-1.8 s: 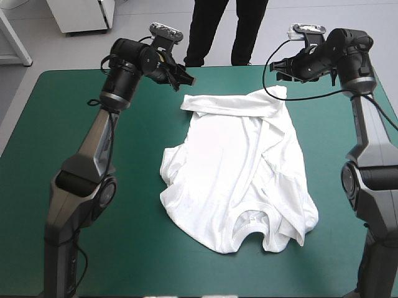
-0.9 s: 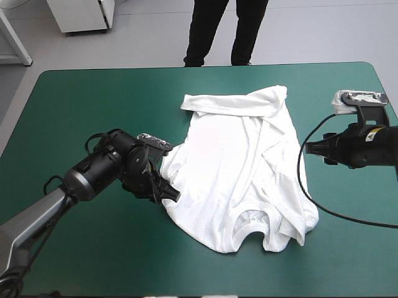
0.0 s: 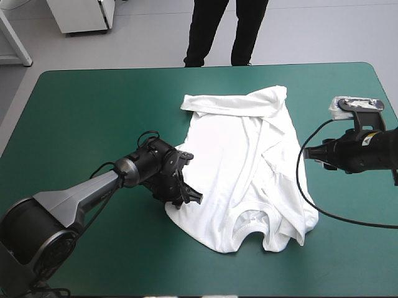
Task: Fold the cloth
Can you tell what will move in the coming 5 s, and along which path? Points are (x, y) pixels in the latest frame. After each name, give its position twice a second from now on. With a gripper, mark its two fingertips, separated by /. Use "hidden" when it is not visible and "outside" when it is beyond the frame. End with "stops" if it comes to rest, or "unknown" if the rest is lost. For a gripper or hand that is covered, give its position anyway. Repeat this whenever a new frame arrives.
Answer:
white T-shirt: (239, 168) (239, 168) (239, 168) (239, 168) (239, 168) (239, 145) (235, 104) (236, 99) (233, 117) (230, 140) (222, 153)
left gripper: (165, 202)/(179, 207) (175, 205)/(178, 207) (175, 206)/(178, 207) (175, 206)/(178, 207) (173, 205)/(176, 206) (164, 158)/(167, 160) (134, 61)/(139, 63) (88, 8)/(94, 9) (103, 22)/(109, 23) (135, 50)/(140, 51) (148, 72)/(152, 73)
right gripper: (323, 166)/(343, 169) (315, 214)/(333, 216) (312, 216)/(325, 218) (310, 217)/(317, 219) (307, 219)/(310, 219) (309, 171)/(312, 171) (340, 73)/(344, 73) outside outside (305, 51)/(308, 52) (282, 69)/(285, 70)

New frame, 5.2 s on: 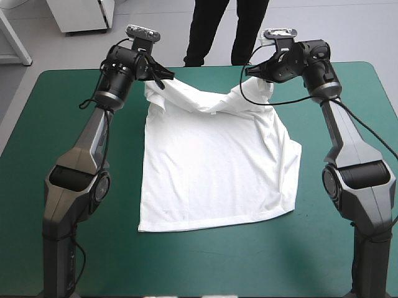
left gripper: (149, 79)/(152, 81) (154, 95)/(157, 97) (153, 100)/(169, 103) (148, 97)/(164, 100) (144, 141)/(160, 144) (139, 191)/(156, 196) (137, 222)/(153, 225) (136, 223)/(152, 226) (142, 225)/(150, 226) (145, 224)/(148, 225) (145, 221)/(148, 222)
right gripper: (266, 81)/(269, 82) (273, 97)/(277, 98) (266, 98)/(281, 98) (272, 80)/(288, 82) (281, 91)/(298, 93) (290, 107)/(308, 109) (297, 115)/(314, 117) (300, 114)/(317, 116) (302, 118)/(320, 120) (301, 130)/(316, 131) (295, 149)/(304, 150)

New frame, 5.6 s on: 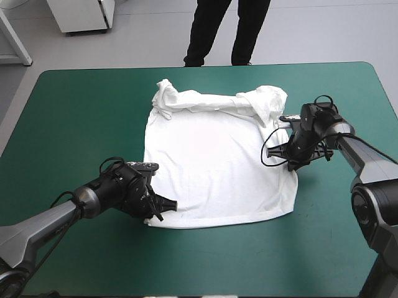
white T-shirt: (218, 157) (225, 141) (233, 115) (236, 103) (234, 114) (232, 93) (230, 83) (229, 90) (228, 97) (225, 108) (226, 139)
left gripper: (144, 218)/(147, 219) (142, 155)/(145, 156) (125, 74)/(129, 76) (101, 7)/(106, 11) outside outside outside outside (165, 99)/(169, 101) (154, 138)/(157, 139) (135, 194)/(139, 196)
right gripper: (289, 170)/(292, 171) (299, 143)/(302, 143) (318, 81)/(322, 83) (338, 23)/(341, 27) outside outside outside outside (277, 116)/(280, 117) (284, 144)/(287, 144) (298, 192)/(302, 192)

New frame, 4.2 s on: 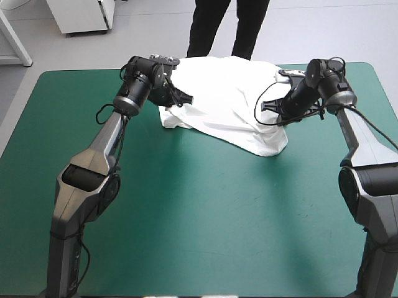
white T-shirt: (228, 99) (223, 116) (228, 157) (229, 179) (229, 181) stops
left gripper: (165, 107)/(169, 108) (145, 163)/(148, 164) (128, 220)/(131, 221) (120, 247)/(124, 249) (117, 250)/(127, 250) (115, 218)/(125, 226) (112, 181)/(122, 199) (127, 155)/(139, 167) (140, 148)/(157, 153) (148, 148)/(164, 153) (153, 152)/(163, 155)
right gripper: (278, 125)/(281, 125) (289, 160)/(293, 161) (305, 217)/(309, 217) (308, 250)/(312, 251) (306, 255)/(318, 257) (317, 217)/(325, 229) (330, 173)/(332, 196) (338, 169)/(348, 184) (335, 177)/(354, 181) (338, 176)/(357, 180) (338, 172)/(357, 176)

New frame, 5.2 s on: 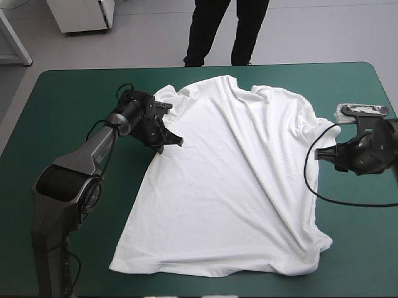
white T-shirt: (228, 182) (228, 182) (228, 182) (228, 182) (227, 179) (226, 158) (229, 114) (225, 105) (221, 96) (221, 104) (222, 115)
left gripper: (158, 152)/(161, 153) (158, 152)/(161, 153) (158, 152)/(161, 153) (158, 151)/(161, 152) (154, 142)/(157, 143) (140, 102)/(143, 103) (121, 40)/(126, 41) (124, 24)/(128, 26) (126, 9)/(130, 10) (135, 45)/(139, 47) (146, 91)/(150, 92)
right gripper: (336, 169)/(354, 173) (319, 157)/(337, 160) (310, 167)/(326, 169) (308, 168)/(319, 169) (311, 151)/(314, 152) (317, 97)/(320, 98) (330, 61)/(334, 62) (324, 48)/(329, 49) (319, 36)/(324, 37) (309, 76)/(313, 76) (298, 125)/(302, 126)

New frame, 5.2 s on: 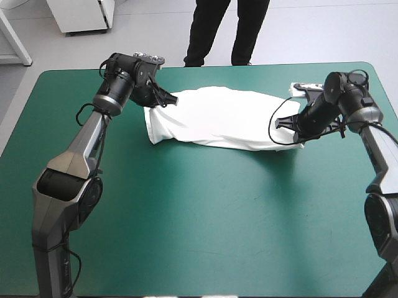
white T-shirt: (223, 119) (226, 132) (227, 159) (229, 183) (229, 184) (229, 185) (230, 186) (230, 186) (231, 186) (229, 185) (228, 185)
left gripper: (150, 106)/(153, 107) (139, 156)/(142, 157) (132, 204)/(135, 205) (125, 231)/(130, 231) (122, 217)/(131, 216) (118, 203)/(132, 201) (117, 197)/(132, 195) (117, 197)/(133, 194) (119, 195)/(135, 192) stops
right gripper: (295, 142)/(298, 142) (300, 172)/(303, 173) (309, 211)/(312, 211) (320, 236)/(326, 237) (326, 218)/(337, 220) (331, 201)/(348, 204) (322, 190)/(341, 192) (317, 192)/(334, 194) (314, 196)/(325, 198) (307, 191)/(314, 192) (302, 186)/(305, 187)

